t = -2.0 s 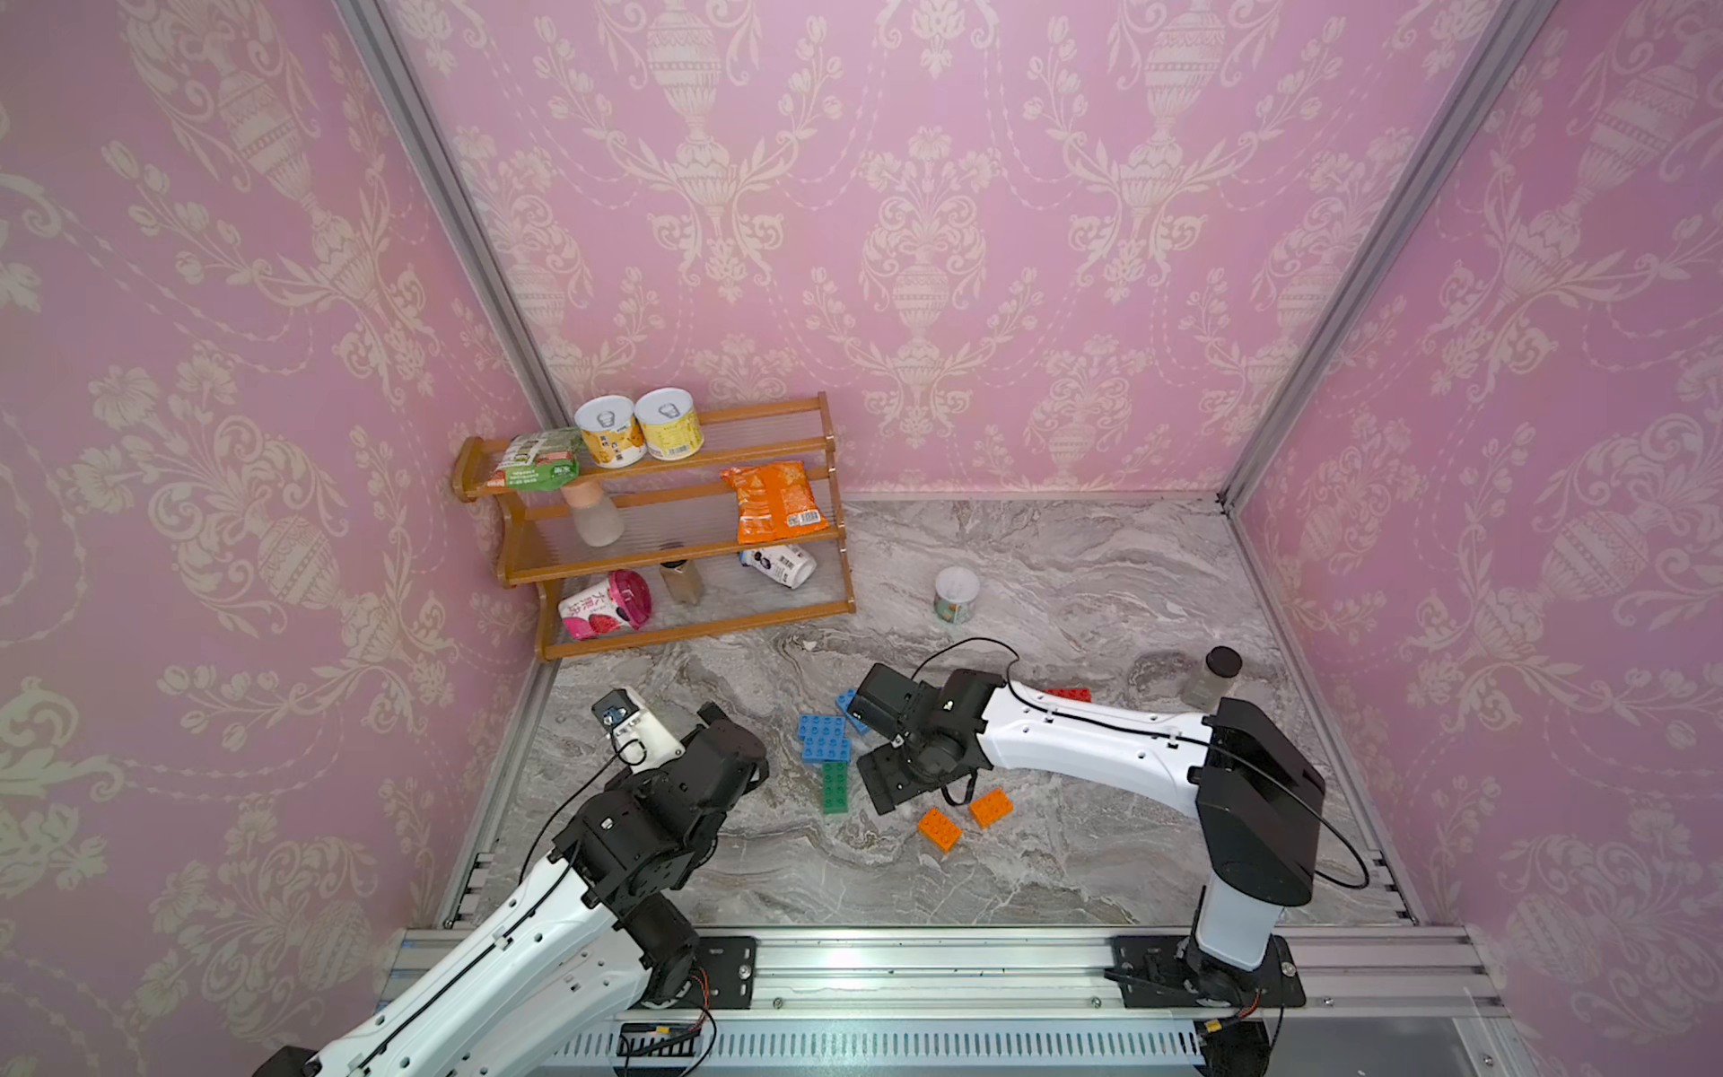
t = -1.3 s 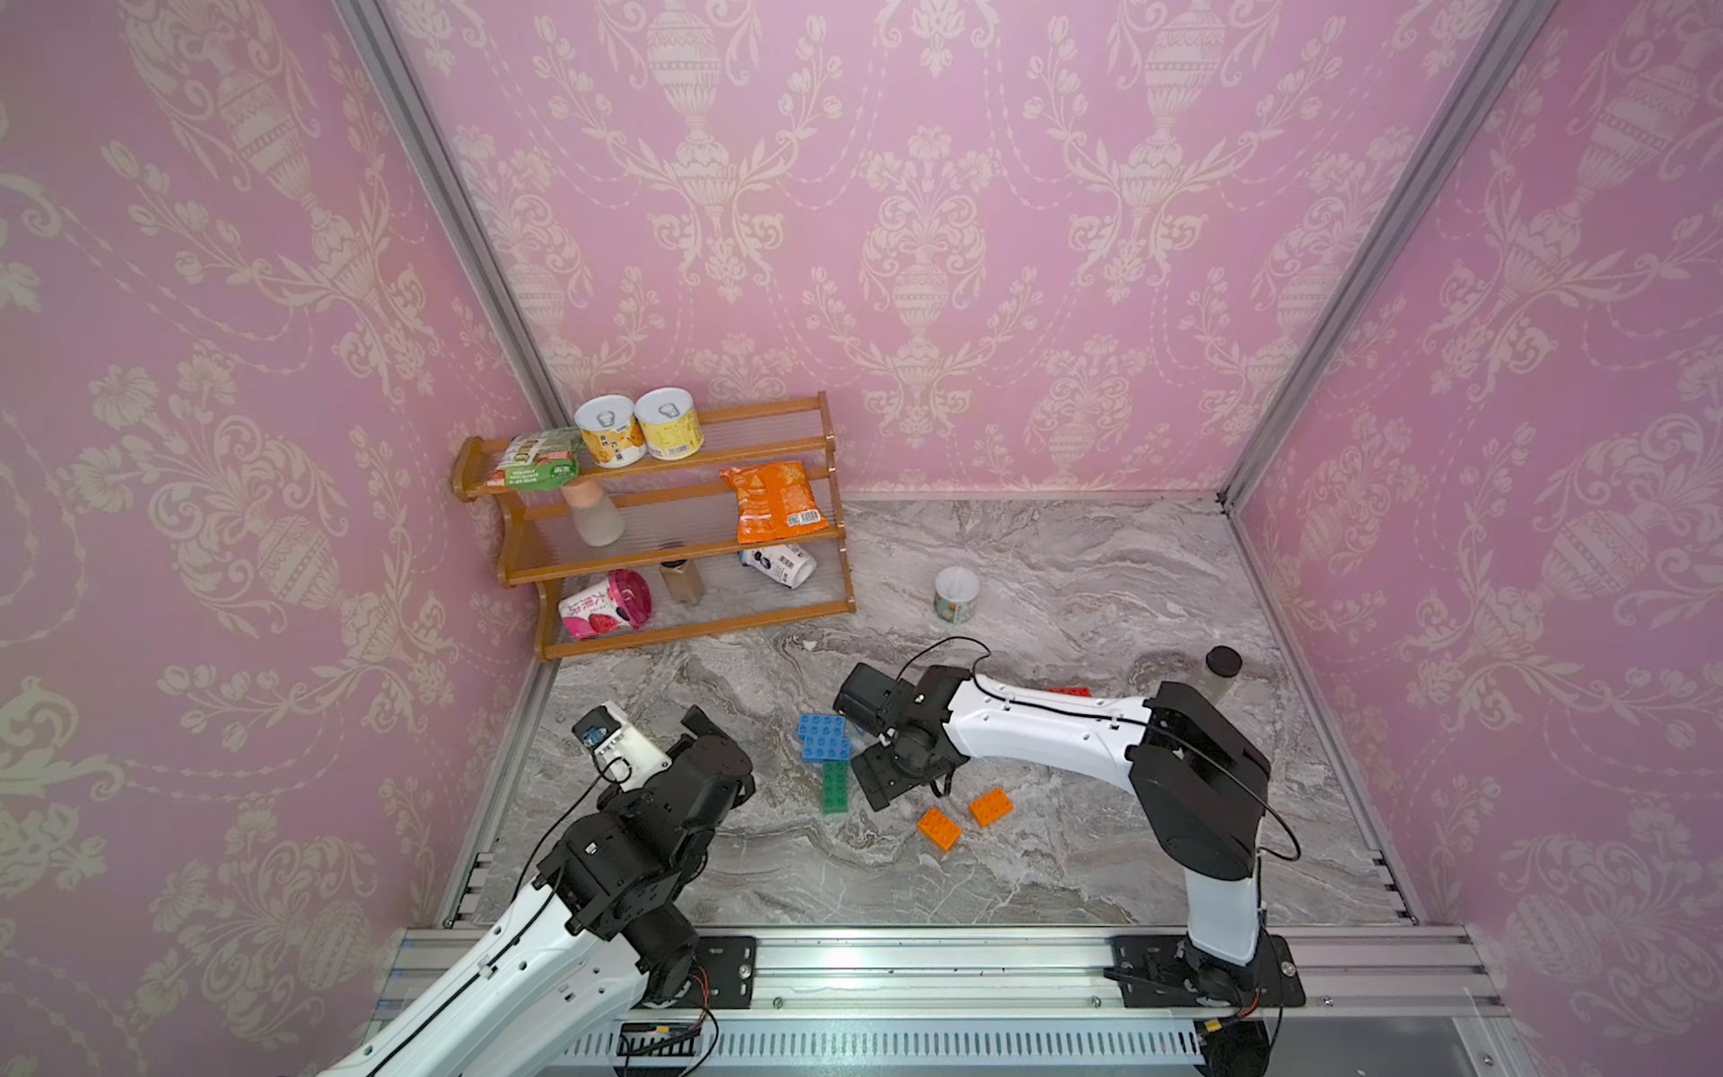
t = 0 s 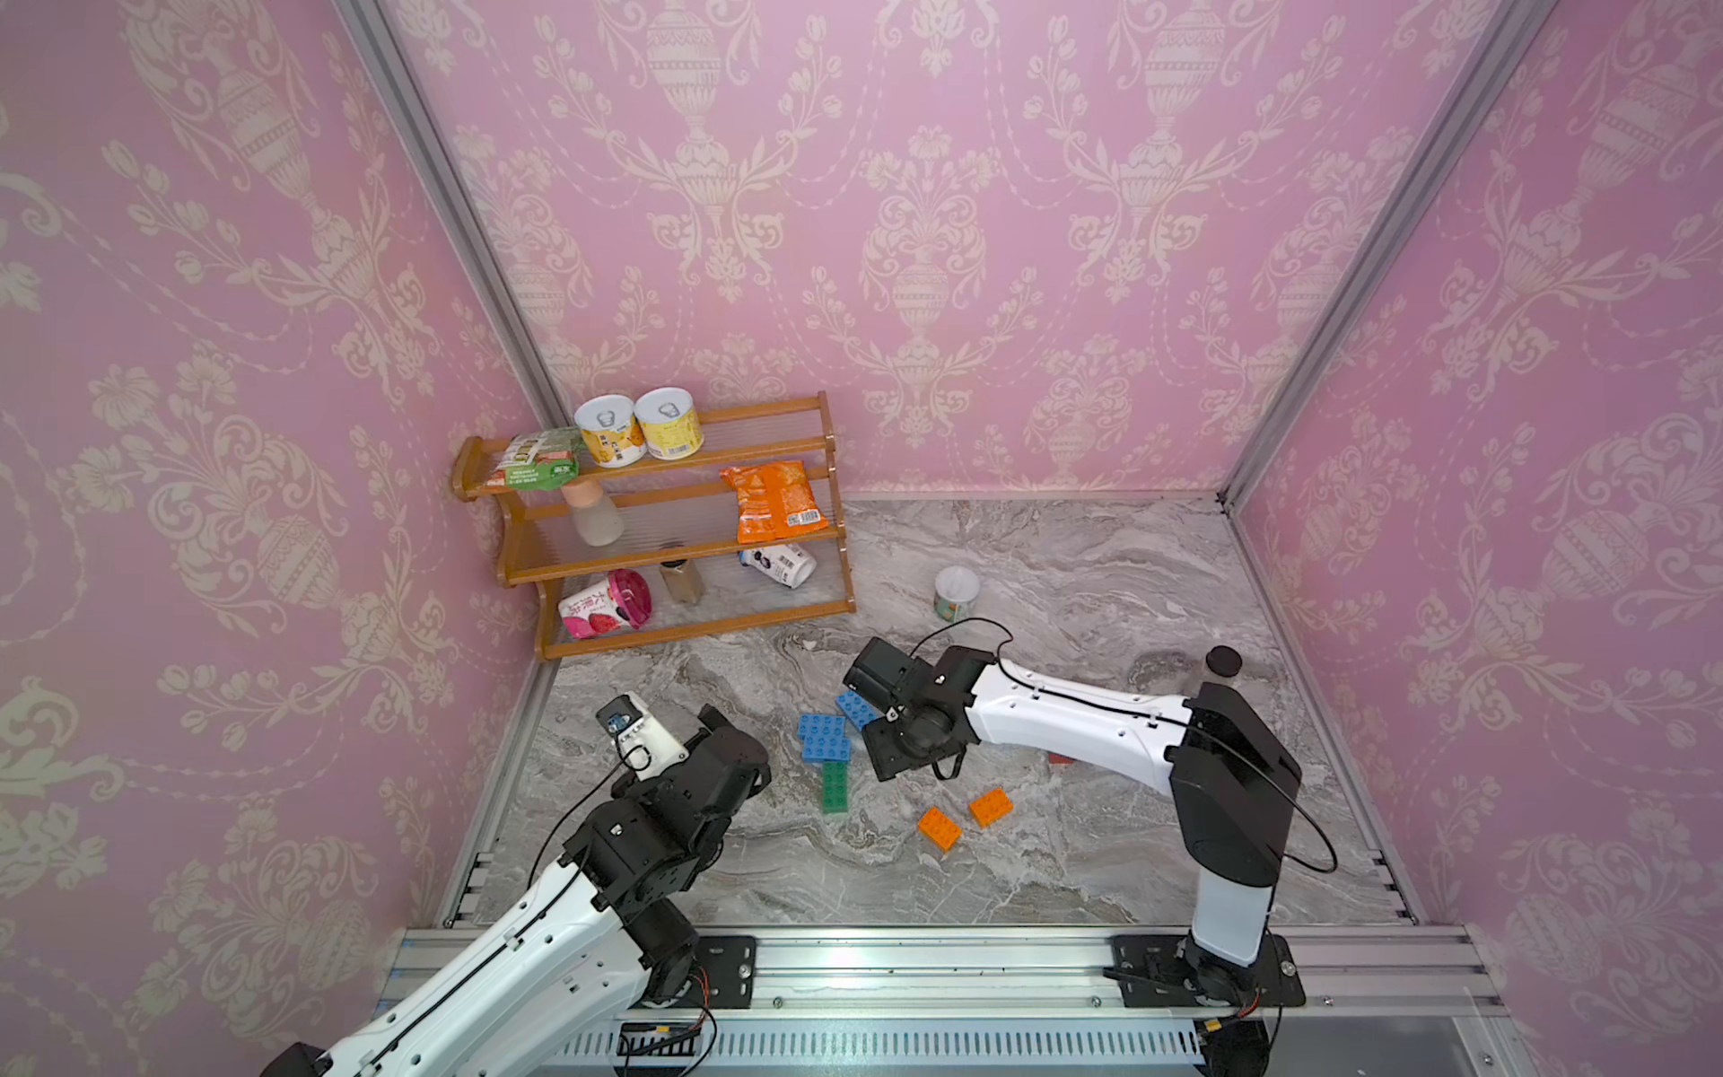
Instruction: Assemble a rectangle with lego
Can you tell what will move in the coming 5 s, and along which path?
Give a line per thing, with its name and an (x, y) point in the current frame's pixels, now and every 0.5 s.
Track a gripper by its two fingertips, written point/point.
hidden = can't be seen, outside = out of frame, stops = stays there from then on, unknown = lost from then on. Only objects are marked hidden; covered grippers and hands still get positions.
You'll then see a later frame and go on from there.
robot's left gripper: (650, 757)/(711, 710) (685, 723)/(749, 682) (722, 687)/(785, 653) (729, 691)/(791, 658) stops
robot's right gripper: (878, 760)/(921, 744) (936, 704)/(981, 702) stops

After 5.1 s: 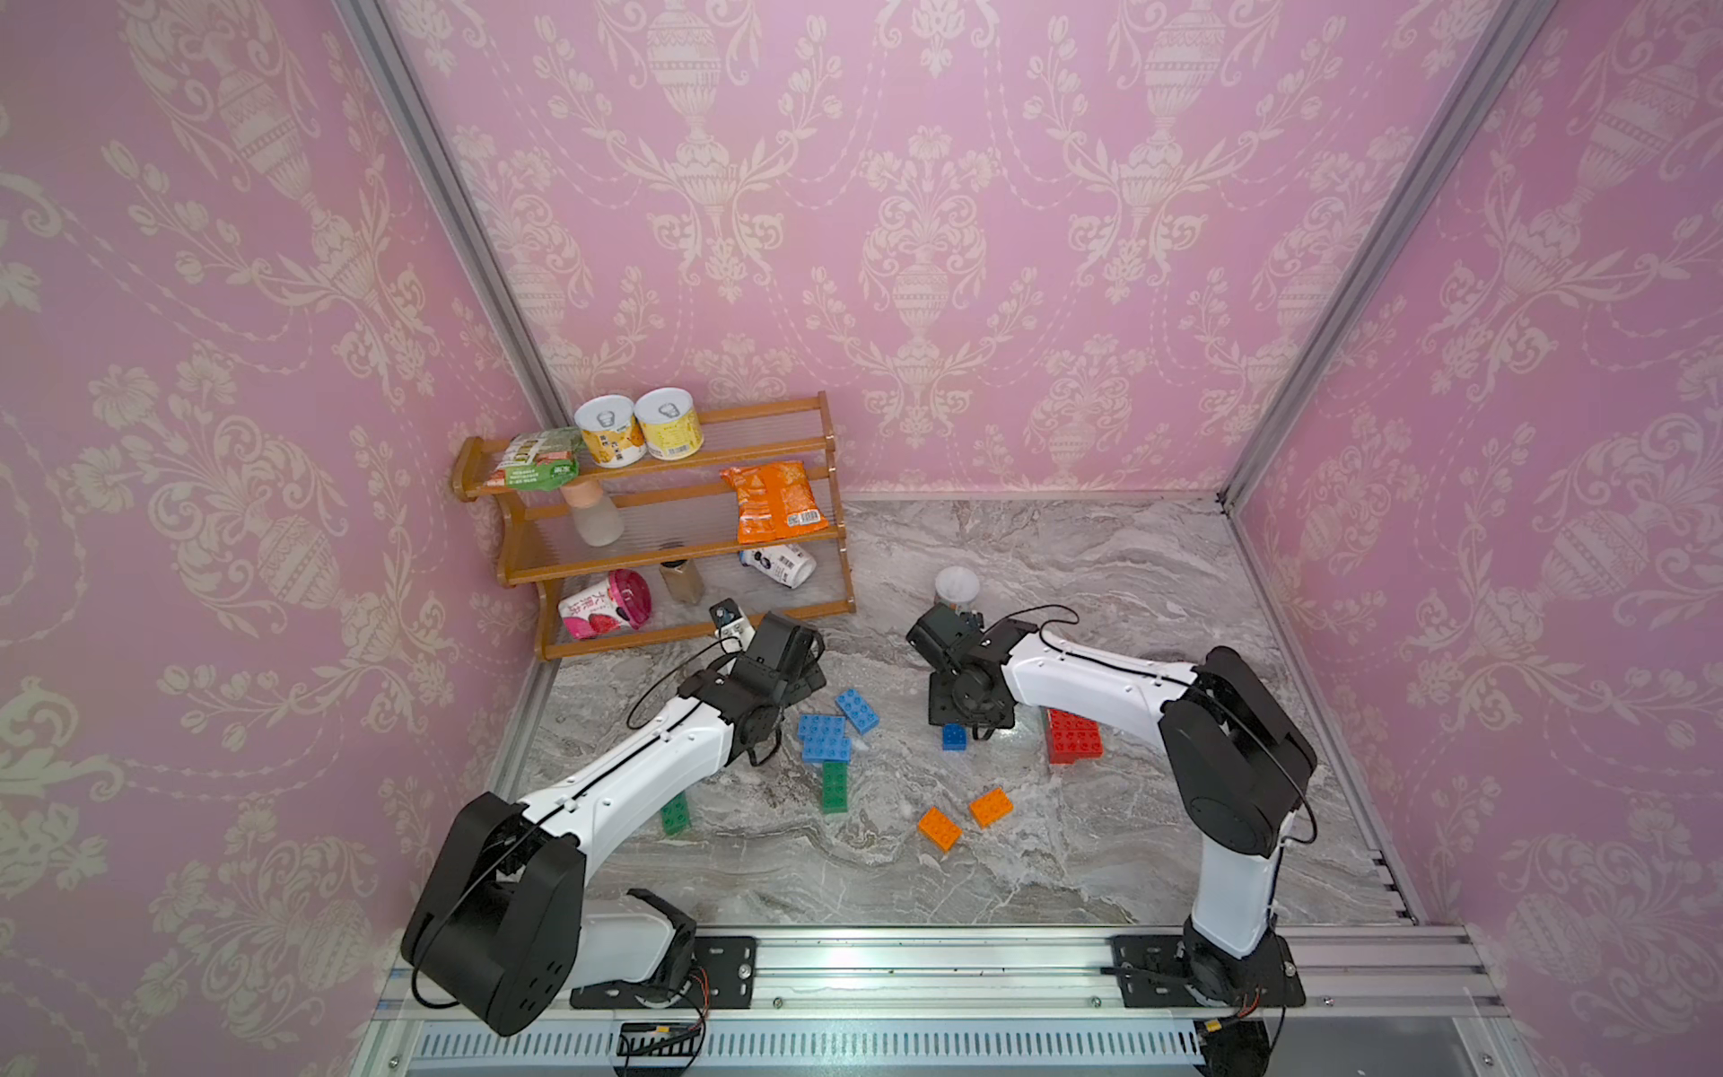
robot's left gripper: (738, 692)/(800, 660) (739, 691)/(801, 660) (738, 689)/(800, 657) (737, 689)/(799, 657) (736, 686)/(797, 653) (735, 685)/(797, 652) (735, 685)/(797, 652) (731, 684)/(793, 651) (687, 742)/(750, 702) (642, 837)/(689, 772) (678, 806)/(713, 766)
robot's right gripper: (942, 710)/(986, 712) (943, 710)/(987, 712) (943, 711)/(986, 711) (944, 714)/(987, 714) (945, 714)/(987, 713) (944, 712)/(987, 711) (949, 720)/(996, 719) (948, 732)/(1008, 727) (920, 738)/(981, 729) (899, 742)/(967, 731) (901, 738)/(969, 726)

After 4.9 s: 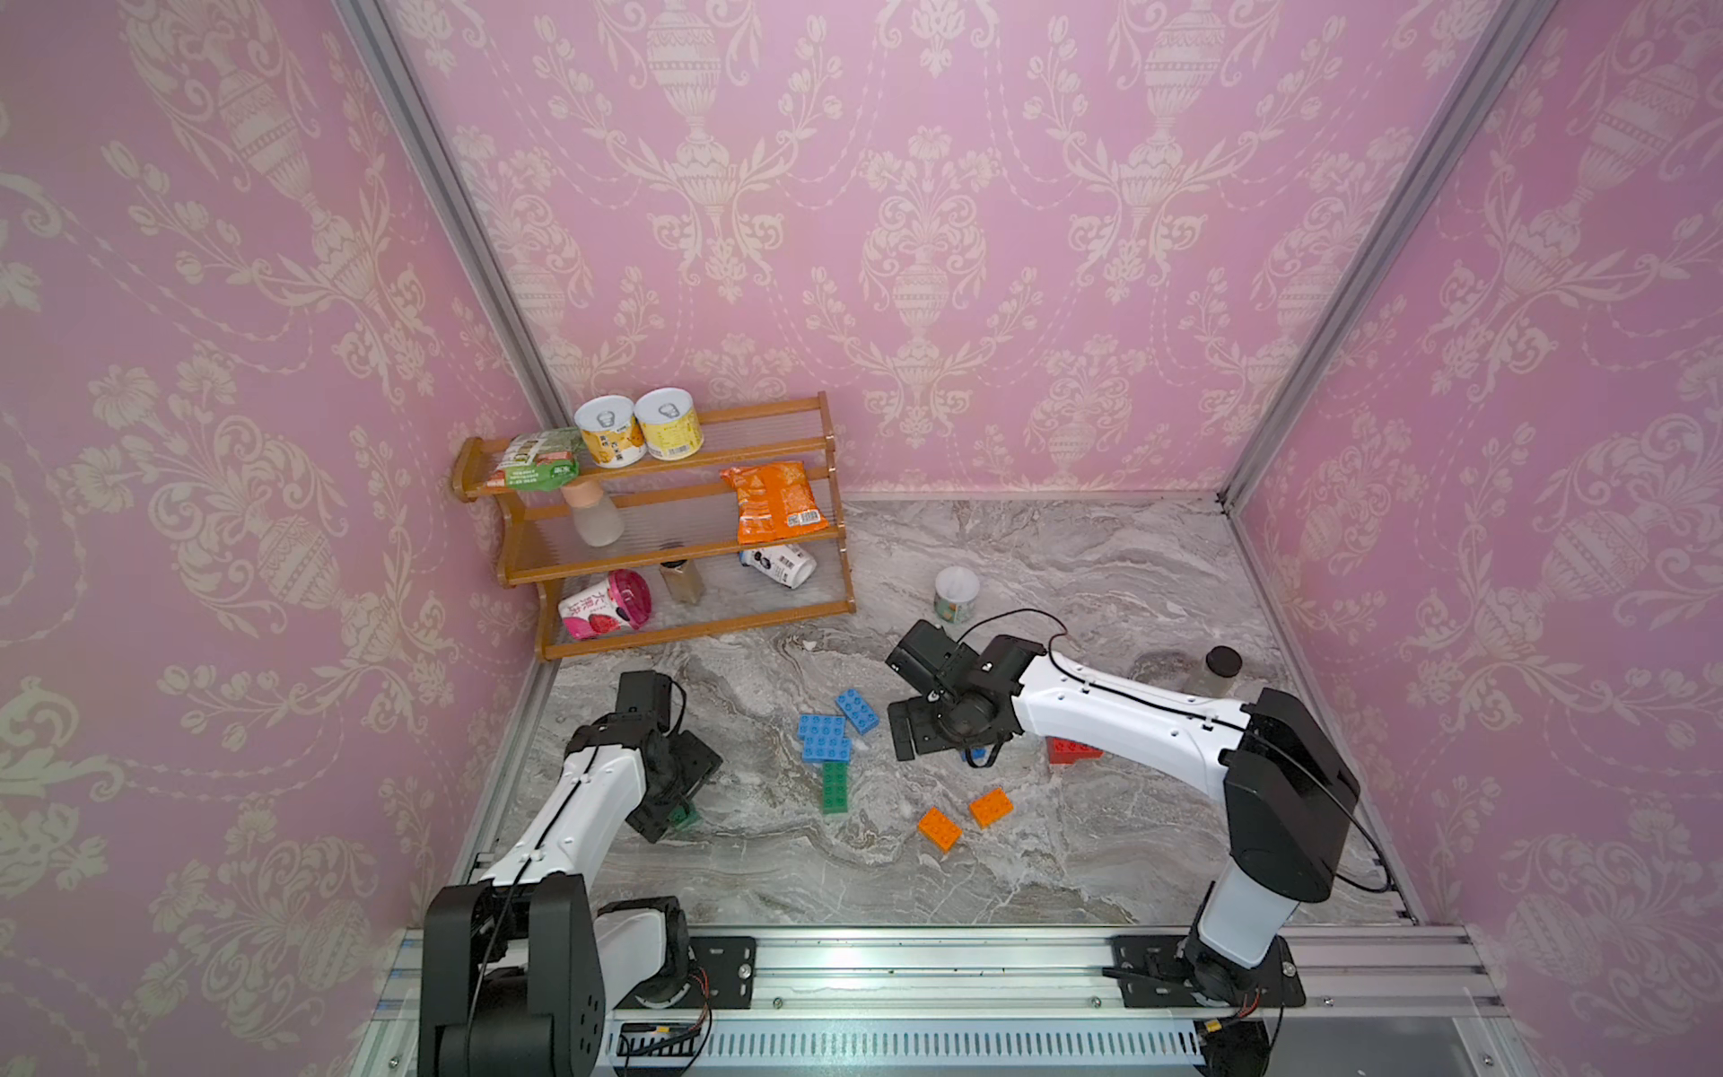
green lego brick: (681, 808) (720, 776) (738, 762) hidden hidden hidden (896, 759) (896, 759) hidden hidden hidden
robot's left gripper: (668, 818)/(708, 771) (713, 778)/(730, 761) (732, 763)/(753, 751) (822, 708)/(844, 711) (883, 747)/(902, 760) (884, 748)/(910, 771) (822, 695)/(877, 718) (670, 705)/(743, 669) stops
robot's right gripper: (901, 740)/(968, 727) (902, 732)/(970, 720) (920, 711)/(990, 703) (1000, 687)/(1075, 691) (1026, 698)/(1102, 706) (1023, 698)/(1100, 707) (982, 710)/(1055, 707) (891, 768)/(950, 736) (873, 777)/(924, 737) stops

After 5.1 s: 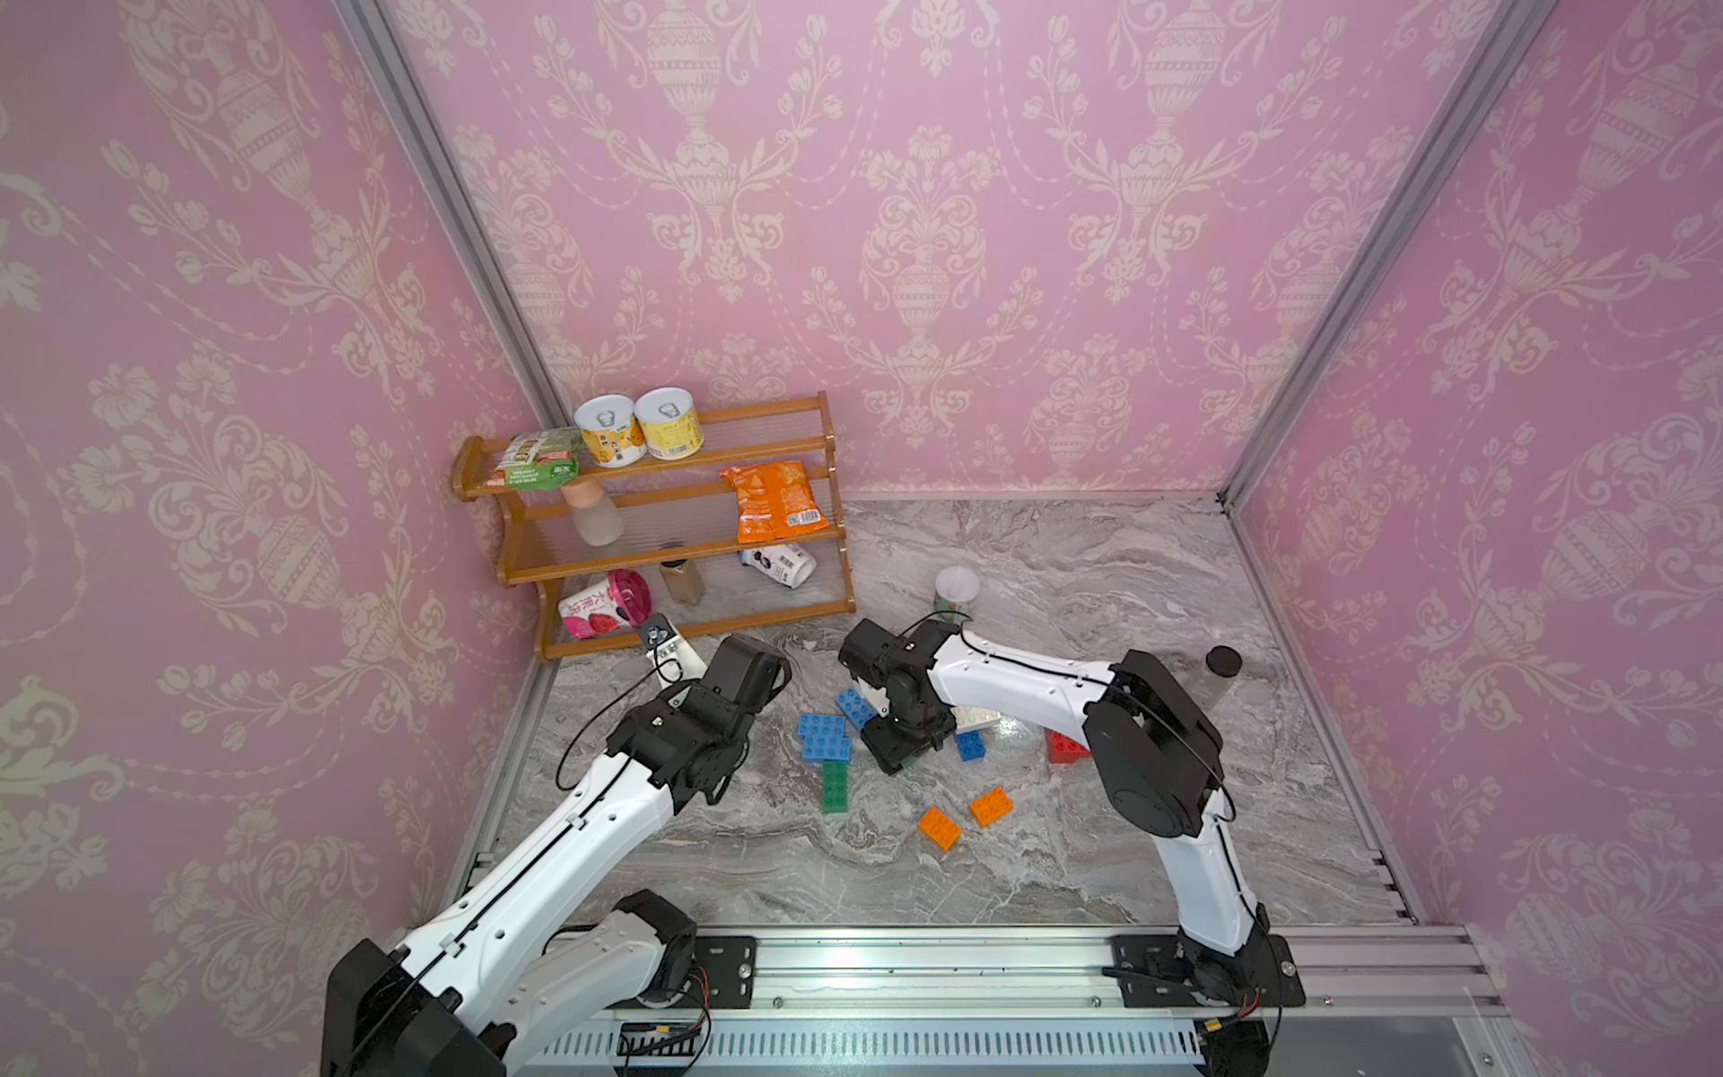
robot's left gripper: (665, 707)/(733, 664) (687, 703)/(754, 665) (700, 701)/(765, 664) (700, 701)/(765, 664) (703, 702)/(768, 665) stops
robot's right gripper: (885, 766)/(920, 741) (930, 669)/(971, 657) (938, 683)/(976, 669) (948, 693)/(986, 680) (949, 702)/(987, 689) (945, 704)/(984, 691) (942, 704)/(981, 691) (940, 704)/(979, 691) (940, 705)/(980, 694) (939, 701)/(981, 698) (938, 708)/(993, 707)

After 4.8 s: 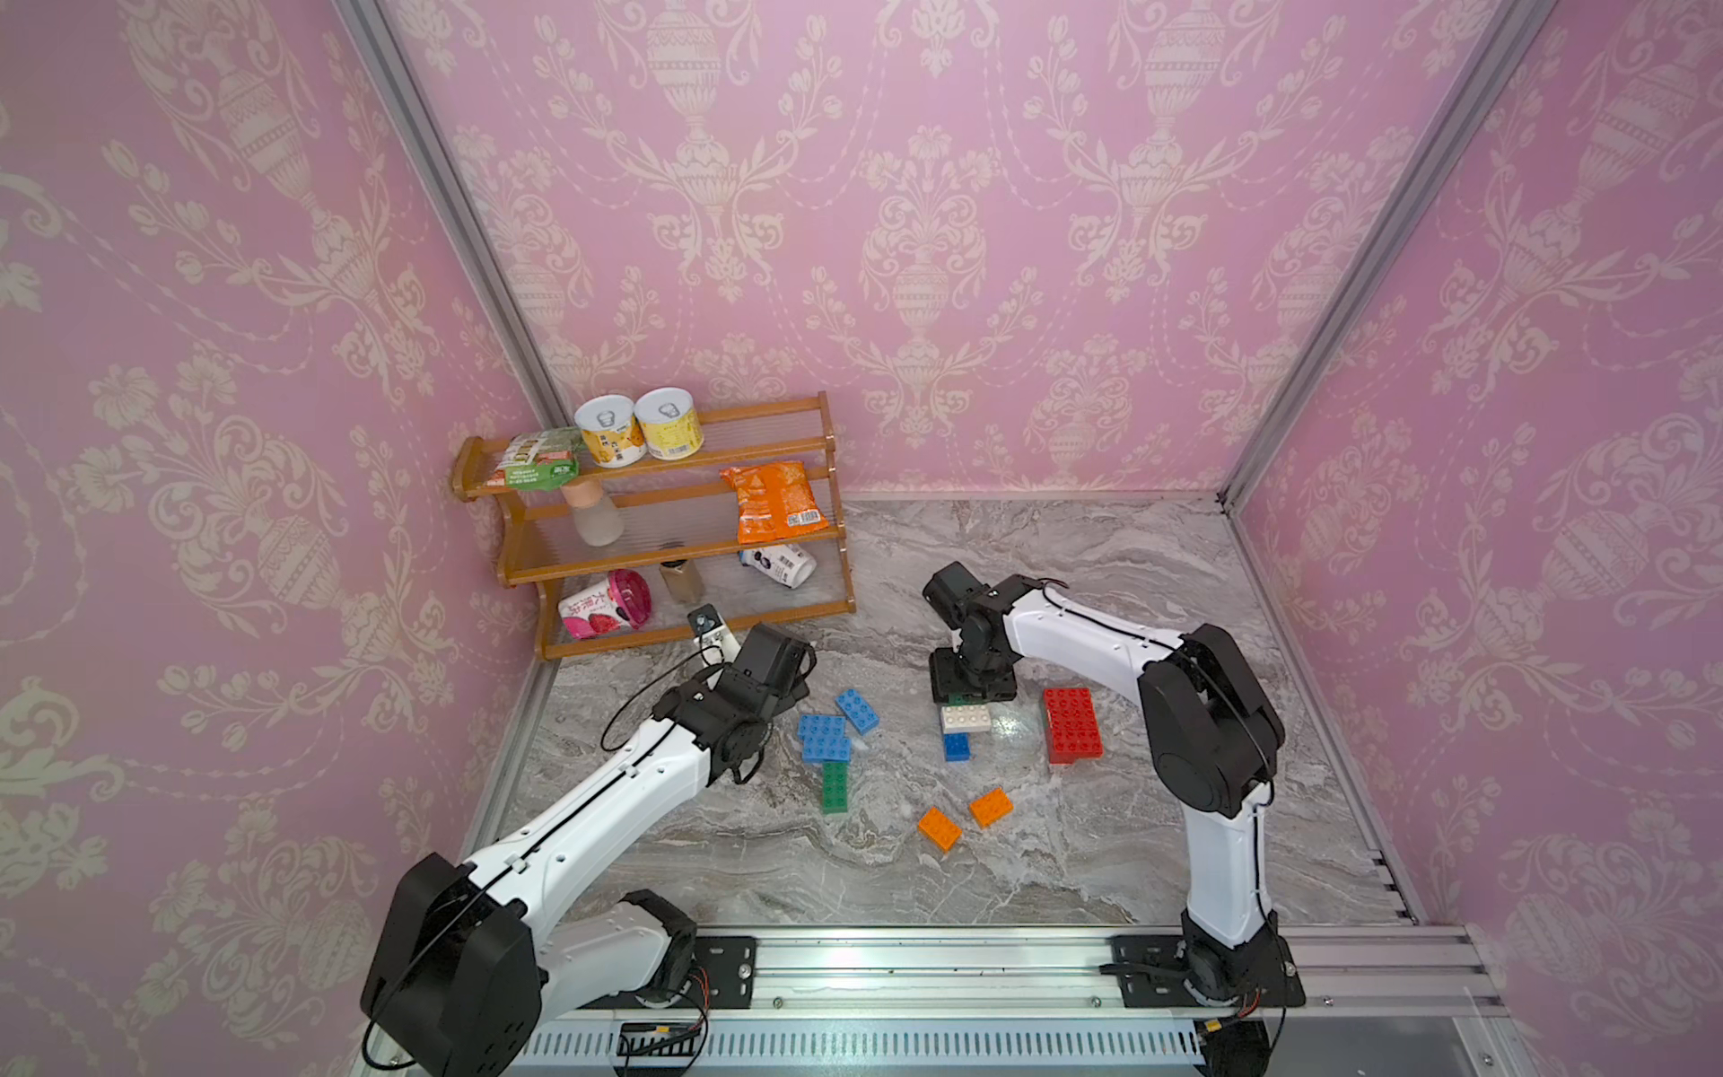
robot's left gripper: (712, 700)/(778, 666) (712, 698)/(778, 664) (690, 714)/(755, 673) (665, 734)/(728, 686) (658, 740)/(721, 692) (659, 740)/(721, 691) (662, 739)/(725, 690) (661, 739)/(724, 690) (664, 736)/(726, 688) (669, 733)/(731, 687) (691, 723)/(754, 682)
robot's right gripper: (939, 700)/(981, 698) (935, 698)/(995, 696) (900, 724)/(966, 709) (818, 782)/(882, 750) (818, 793)/(878, 754) (874, 787)/(918, 759) (877, 766)/(930, 745) (846, 776)/(911, 757) (852, 771)/(902, 757) (862, 770)/(906, 758) (928, 735)/(974, 730)

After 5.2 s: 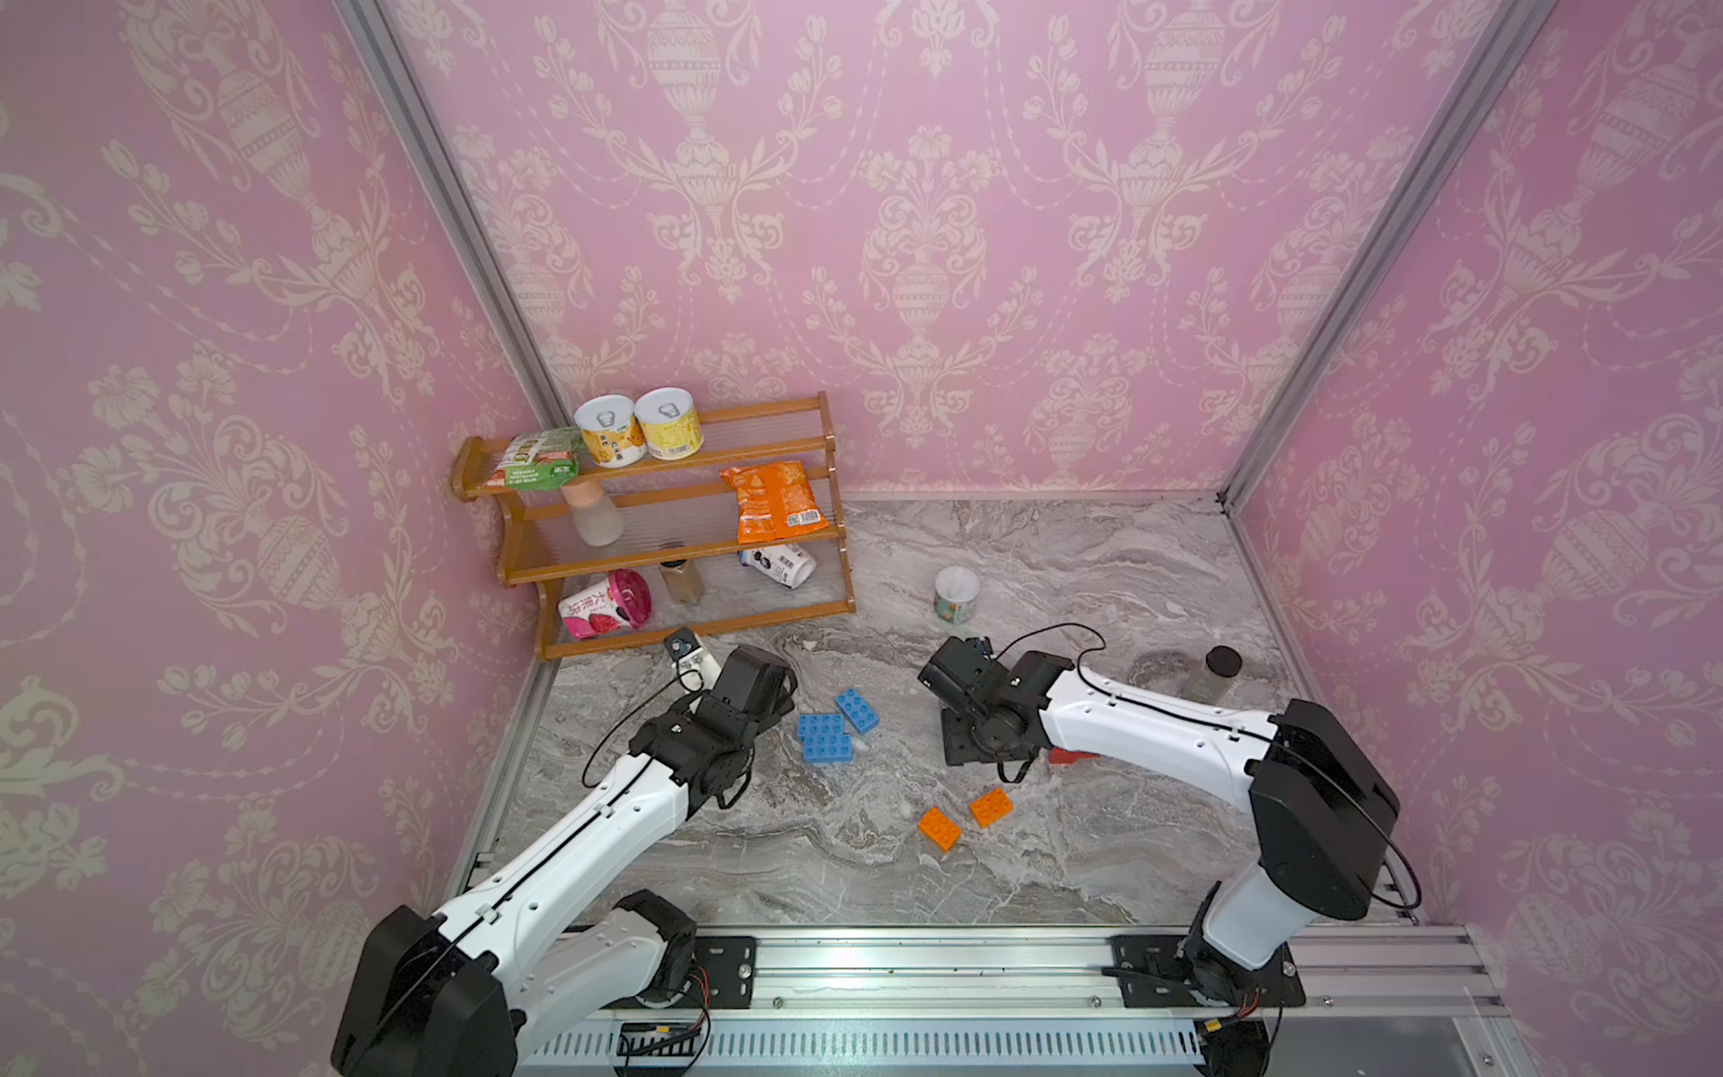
robot's left gripper: (700, 718)/(764, 679) (710, 708)/(774, 670) (710, 708)/(774, 671) (710, 708)/(774, 671) (708, 707)/(772, 669) (708, 707)/(772, 669) (708, 707)/(772, 669) (705, 709)/(770, 672) (747, 705)/(809, 684) stops
robot's right gripper: (954, 744)/(1000, 739) (952, 747)/(997, 744) (947, 744)/(992, 742) (945, 743)/(990, 740) (945, 745)/(989, 743) (945, 748)/(989, 745) (943, 746)/(991, 744) (935, 739)/(1003, 738) (966, 765)/(1036, 766) (970, 793)/(1041, 797) (963, 795)/(1034, 799)

